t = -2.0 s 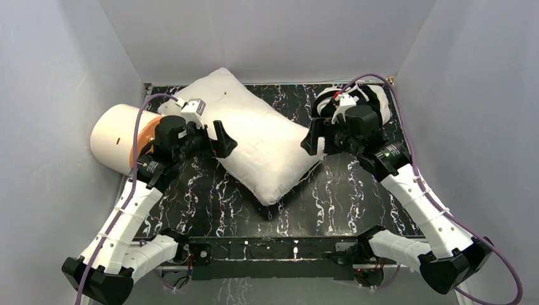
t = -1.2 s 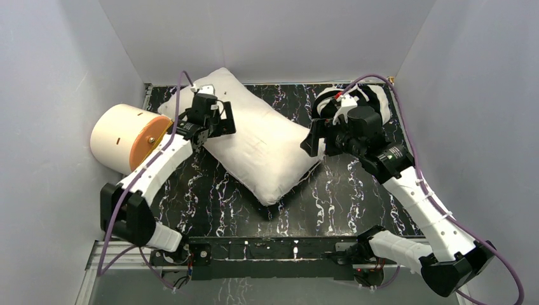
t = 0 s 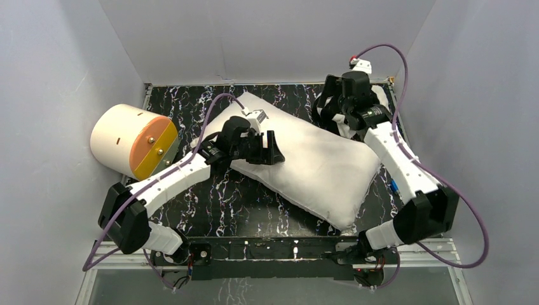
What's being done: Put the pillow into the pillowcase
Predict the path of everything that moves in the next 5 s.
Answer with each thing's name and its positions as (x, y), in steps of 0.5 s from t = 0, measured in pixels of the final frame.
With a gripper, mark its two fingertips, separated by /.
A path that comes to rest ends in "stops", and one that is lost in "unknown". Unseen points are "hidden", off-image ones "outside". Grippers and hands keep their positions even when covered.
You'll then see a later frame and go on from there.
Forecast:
black and white striped pillowcase: (350, 110) (349, 110) (332, 96) (301, 85) (292, 130) (291, 130) (288, 128) (264, 125) (263, 121) (268, 130) (275, 143)
robot's left gripper: (268, 157)/(284, 158) (235, 141)/(261, 146) (229, 146)/(253, 148) (251, 112)/(274, 117) (262, 128)/(267, 131) (253, 138)/(273, 147) (255, 136)/(257, 137) (218, 107)/(221, 107) (219, 108)/(221, 108) (190, 74)/(193, 74) (180, 72)/(183, 71)
robot's right gripper: (322, 98)/(347, 104) (334, 99)/(352, 106) (328, 85)/(328, 85) (318, 50)/(318, 50) (301, 86)/(301, 86) (299, 86)/(299, 86) (296, 81)/(302, 81) (302, 113)/(319, 114) (297, 145)/(308, 144) (327, 102)/(327, 102) (334, 100)/(334, 100)

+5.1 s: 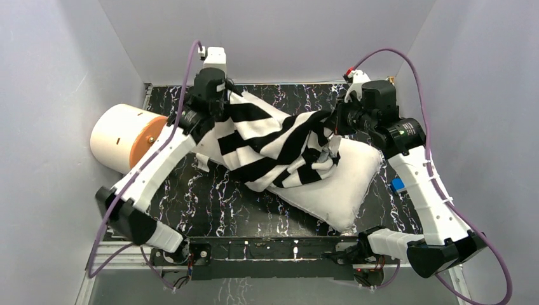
black and white striped pillowcase: (276, 146) (274, 144) (277, 146) (277, 145) (277, 142) (277, 139) (276, 126) (285, 138) stops
robot's left gripper: (213, 85)/(216, 85) (214, 104)/(235, 103) (230, 155)/(249, 158) (236, 168)/(254, 169) (243, 148)/(245, 148) (232, 67)/(234, 67) (236, 64)/(253, 61) (260, 131)/(278, 137) (274, 160)/(291, 171) (281, 158)/(298, 170) (286, 159)/(299, 169)
robot's right gripper: (326, 122)/(326, 122) (324, 123)/(324, 123) (321, 122)/(321, 122) (321, 123)/(321, 123) (318, 126)/(318, 126) (313, 125)/(313, 125) (308, 118)/(308, 118) (313, 119)/(313, 119) stops

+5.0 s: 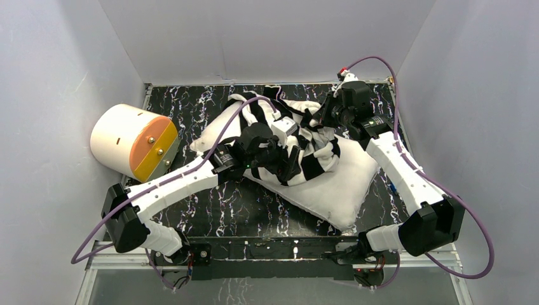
white pillow: (299, 162) (299, 162) (299, 162) (299, 162) (298, 157) (298, 147) (306, 155) (307, 155) (329, 148) (336, 145) (338, 136)
black and white striped pillowcase: (285, 138) (286, 136) (276, 128) (262, 123) (261, 116) (261, 103) (261, 112) (253, 108) (252, 113) (253, 114) (252, 108)
robot's left gripper: (284, 158)/(301, 171) (276, 147)/(279, 148) (236, 112)/(239, 113) (212, 89)/(215, 89) (202, 90)/(205, 90) (196, 80)/(199, 80) (194, 94)/(196, 94) (187, 83)/(189, 83) (186, 89)/(189, 89) (188, 96)/(191, 96) (194, 108)/(197, 108)
robot's right gripper: (315, 116)/(315, 116) (312, 108)/(312, 108) (296, 105)/(310, 106) (312, 120)/(333, 115) (309, 138)/(318, 136) (328, 116)/(328, 116) (316, 118)/(335, 114) (328, 128)/(330, 128) (369, 123)/(369, 123) (336, 118)/(354, 119) (310, 132)/(325, 119)

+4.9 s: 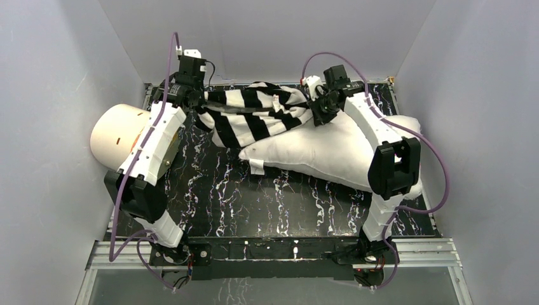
white pillow: (338, 146) (337, 110) (355, 110) (359, 109) (357, 107) (358, 105) (348, 95) (328, 110) (325, 141) (327, 158) (328, 161)
black and white striped pillowcase: (252, 114) (253, 90) (248, 97) (242, 99) (243, 98) (243, 100) (240, 111) (237, 124) (233, 126) stops
robot's left gripper: (189, 100)/(191, 100) (176, 99)/(179, 99) (175, 103)/(177, 103) (175, 107)/(177, 106) (186, 111)/(189, 111) (183, 113)/(185, 113) (183, 117)/(185, 116) (204, 117)/(207, 117) (205, 117)/(207, 116) (200, 119)/(203, 118) (199, 126)/(201, 125)
robot's right gripper: (316, 123)/(317, 123) (338, 85)/(338, 85) (352, 77)/(352, 77) (358, 74)/(358, 74) (356, 77)/(356, 77) (361, 76)/(361, 76) (377, 63)/(377, 63) (343, 85)/(343, 85) (346, 111)/(346, 111) (327, 125)/(327, 125) (321, 114)/(334, 115)

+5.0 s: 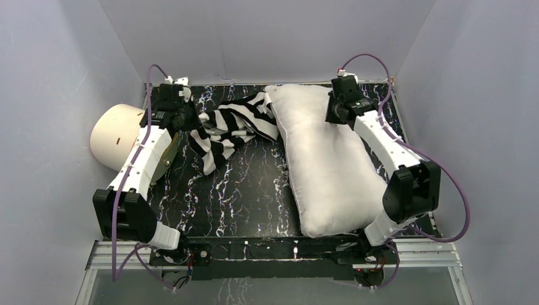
black and white striped pillowcase: (231, 129) (231, 132) (228, 135) (227, 137) (228, 126) (229, 131) (229, 132) (230, 133) (230, 135) (229, 137) (228, 140)
robot's left gripper: (198, 124)/(200, 123) (201, 132)/(203, 131) (200, 132)/(202, 132) (200, 137)/(202, 136) (204, 137)/(206, 137) (203, 139)/(206, 139) (203, 139)/(205, 139) (205, 141)/(207, 140) (198, 144)/(210, 142) (210, 139)/(223, 139) (219, 138)/(221, 139)
robot's right gripper: (329, 118)/(335, 119) (268, 109)/(280, 102) (254, 133)/(261, 124) (254, 110)/(254, 110) (238, 76)/(238, 76) (247, 92)/(261, 80) (271, 85)/(292, 75) (298, 111)/(315, 107) (306, 104)/(306, 104) (306, 107)/(306, 107) (304, 109)/(304, 109)

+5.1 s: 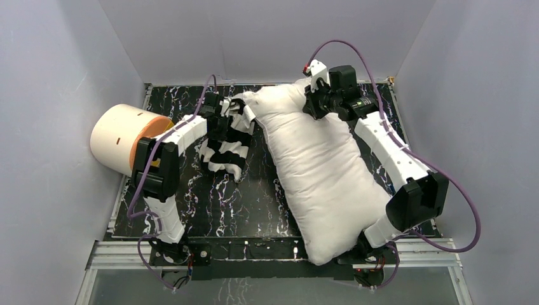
white pillow: (319, 167) (309, 173) (296, 186) (289, 191) (290, 185) (287, 183) (287, 188) (284, 194) (286, 190) (292, 181) (294, 175)
black and white striped pillowcase: (228, 140) (228, 139) (238, 129) (243, 124) (243, 123) (243, 123) (243, 122) (243, 122) (245, 121) stops
robot's left gripper: (218, 138)/(222, 139) (217, 118)/(218, 118) (222, 107)/(224, 107) (221, 109)/(222, 109) (220, 119)/(221, 119) (214, 113)/(216, 113) (219, 108)/(221, 109) (221, 110)/(222, 111) (224, 118)/(226, 119) (222, 125)/(223, 126) (215, 120)/(219, 121)
robot's right gripper: (304, 109)/(304, 109) (280, 124)/(280, 124) (259, 153)/(259, 153) (251, 158)/(252, 151) (253, 151)/(269, 135) (252, 147)/(252, 147) (259, 159)/(259, 159) (255, 173)/(255, 173) (251, 164)/(251, 164) (272, 136)/(272, 136) (281, 131)/(281, 131)

